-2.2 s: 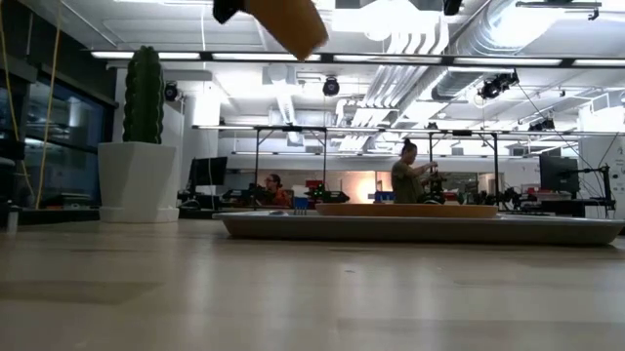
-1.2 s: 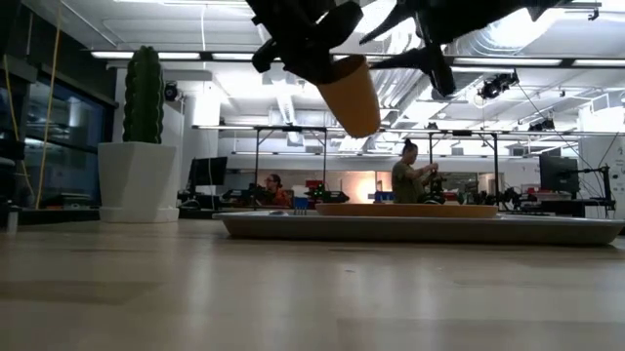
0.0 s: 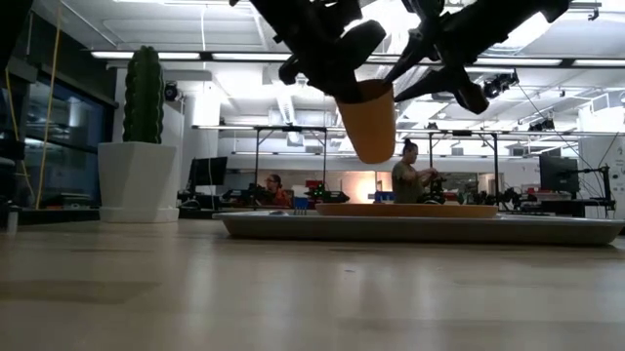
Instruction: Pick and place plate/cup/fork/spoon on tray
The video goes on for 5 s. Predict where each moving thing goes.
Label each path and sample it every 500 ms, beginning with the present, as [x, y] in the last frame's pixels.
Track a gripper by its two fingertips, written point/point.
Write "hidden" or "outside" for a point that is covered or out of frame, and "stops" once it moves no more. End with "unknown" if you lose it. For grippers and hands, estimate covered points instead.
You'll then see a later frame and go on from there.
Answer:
orange cup: [368, 122] [350, 99] [361, 103] [368, 106] [368, 107] [374, 98] [376, 96] [376, 97] [375, 101] [378, 97] [451, 91]
robot's left gripper: [358, 98]/[358, 98] [332, 90]/[332, 90] [349, 100]/[349, 100] [353, 89]/[353, 89] [350, 87]/[354, 85] [353, 86]/[354, 85] [353, 85]/[354, 84] [354, 85]/[356, 84] [355, 84]/[357, 83] [357, 82]/[365, 77] [345, 9]/outside
robot's right gripper: [385, 97]/[394, 111] [391, 45]/[396, 58] [362, 43]/[362, 43] [378, 86]/[378, 86] [373, 84]/[373, 84] [375, 35]/[379, 49] [391, 28]/[404, 43] [378, 62]/[394, 74] [390, 78]/[398, 82] [396, 79]/[396, 79] [460, 70]/[460, 70]

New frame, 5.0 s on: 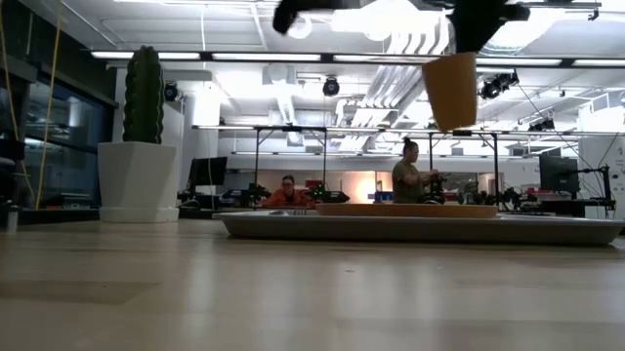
orange cup: [451, 91] [495, 87] [472, 115] [470, 168] [473, 189] [472, 192] [466, 189] [464, 186] [474, 191] stops
robot's left gripper: [345, 9]/outside outside outside stops
robot's right gripper: [460, 70]/[460, 70] [522, 67]/[522, 67] [486, 95]/[486, 95] [488, 145]/[488, 145] [492, 169]/[492, 169] [493, 174]/[493, 174] [493, 181]/[493, 181] [483, 167]/[483, 167] [497, 179]/[497, 179] [493, 175]/[493, 175] [492, 175]/[493, 175]

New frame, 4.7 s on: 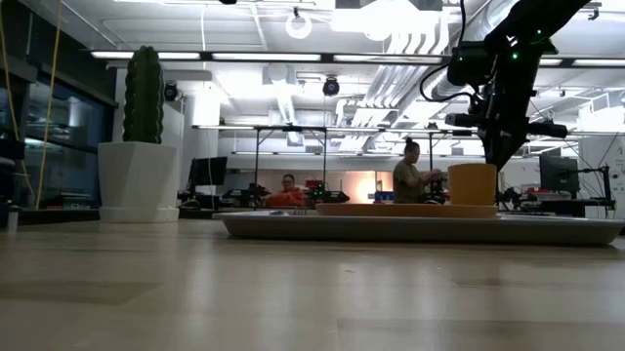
robot's right gripper: [493, 175]/[493, 175] [490, 175]/[495, 175] [485, 174]/[503, 176] [483, 149]/[502, 153] [424, 4]/[426, 25] outside outside outside outside outside outside

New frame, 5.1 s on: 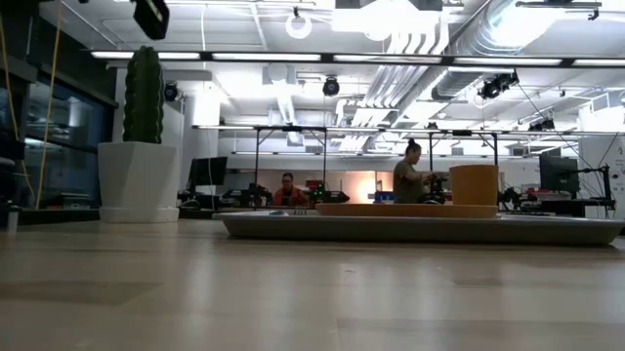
robot's left gripper: outside outside outside outside [140, 45]/[140, 45] [148, 62]/[148, 62] stops
robot's right gripper: outside outside outside outside outside outside outside outside [507, 19]/[507, 19] [494, 81]/[494, 81] [486, 92]/[486, 92]

